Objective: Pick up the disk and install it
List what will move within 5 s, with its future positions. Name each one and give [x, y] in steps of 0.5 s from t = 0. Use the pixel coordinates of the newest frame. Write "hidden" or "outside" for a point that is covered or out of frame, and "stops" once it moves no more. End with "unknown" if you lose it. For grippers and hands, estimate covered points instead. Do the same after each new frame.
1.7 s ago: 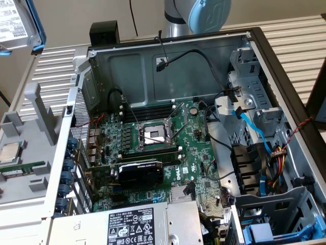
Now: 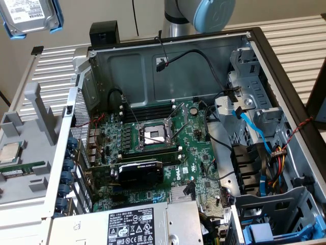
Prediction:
hard disk in blue caddy: [25, 4] [33, 4] [41, 3] [48, 3] [56, 2] [63, 2] [71, 2] [78, 2] [85, 2] [91, 2] [97, 3]

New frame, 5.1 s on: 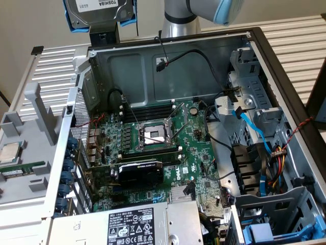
hard disk in blue caddy: [98, 3] [103, 3] [109, 3] [116, 3] [124, 4] [133, 4] [141, 4] [150, 5] [158, 5] [164, 5] [167, 5]

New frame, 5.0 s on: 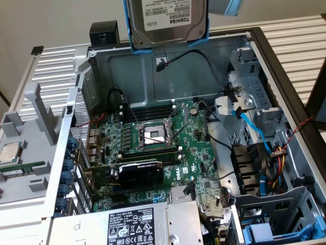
hard disk in blue caddy: [167, 5] [176, 5] [183, 5] [189, 5] [195, 5] [201, 6] [206, 7] [211, 7] [217, 9] [224, 10] [231, 12]

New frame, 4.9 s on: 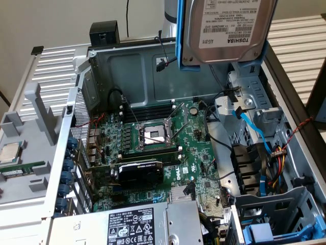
hard disk in blue caddy: [229, 12] [239, 15] [251, 18] [265, 20] [276, 21] [284, 21] [291, 24] [296, 29] [303, 30] [310, 31] [315, 31]

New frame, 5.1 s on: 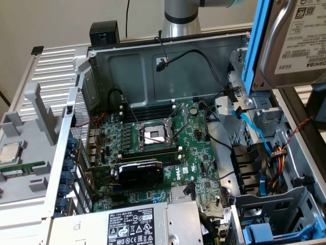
hard disk in blue caddy: [316, 31] [316, 32] [315, 33] [315, 34] [315, 35] [317, 40] [320, 47] [321, 58] [324, 77] [325, 94] [325, 107]

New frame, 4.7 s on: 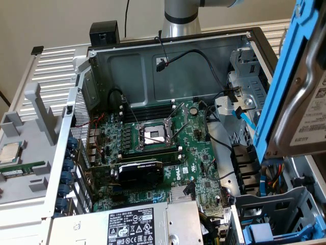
hard disk in blue caddy: [325, 101] [325, 110] [325, 119] [325, 128] [325, 136] [325, 140] [324, 143] [323, 144] [319, 141] [318, 143] [316, 143]

